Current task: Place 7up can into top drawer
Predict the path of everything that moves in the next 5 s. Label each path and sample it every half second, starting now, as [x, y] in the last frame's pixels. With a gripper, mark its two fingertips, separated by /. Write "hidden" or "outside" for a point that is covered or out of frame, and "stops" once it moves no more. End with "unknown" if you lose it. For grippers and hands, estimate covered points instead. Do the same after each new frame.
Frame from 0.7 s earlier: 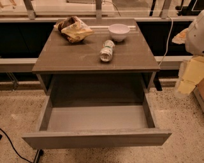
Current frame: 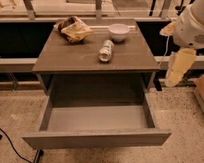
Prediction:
silver and green 7up can: [106, 51] [107, 51] [108, 50] [107, 51] [108, 51] [108, 52] [109, 52] [113, 46] [117, 41] [120, 37] [113, 44]
robot gripper with yellow fingers: [160, 33]/[170, 84] [136, 21]/[154, 67] [112, 8]/[138, 50] [97, 23]/[131, 51] [93, 35]/[126, 55] [97, 42]/[121, 57] [102, 49]/[116, 58] [106, 42]/[119, 55] [111, 36]/[122, 51] [114, 32]/[123, 49] [105, 39]/[116, 56]

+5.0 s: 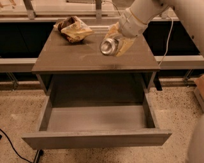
silver and green 7up can: [113, 44] [110, 48] [109, 58] [108, 70] [108, 82] [107, 83] [107, 91] [107, 99] [107, 101] [107, 103] [104, 105]
robot gripper with yellow fingers: [105, 39]/[116, 56] [100, 40]/[115, 60] [99, 51]/[114, 68] [99, 66]/[113, 79] [99, 81]/[112, 90] [99, 83]/[112, 90] [100, 90]/[111, 97] [100, 97]/[110, 103] [100, 100]/[111, 105] [101, 102]/[111, 107] [96, 99]/[115, 110]

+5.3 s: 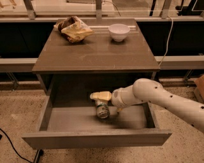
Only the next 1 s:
robot gripper with yellow fingers: [91, 96]/[118, 113] [89, 97]/[116, 114] [89, 98]/[111, 112]

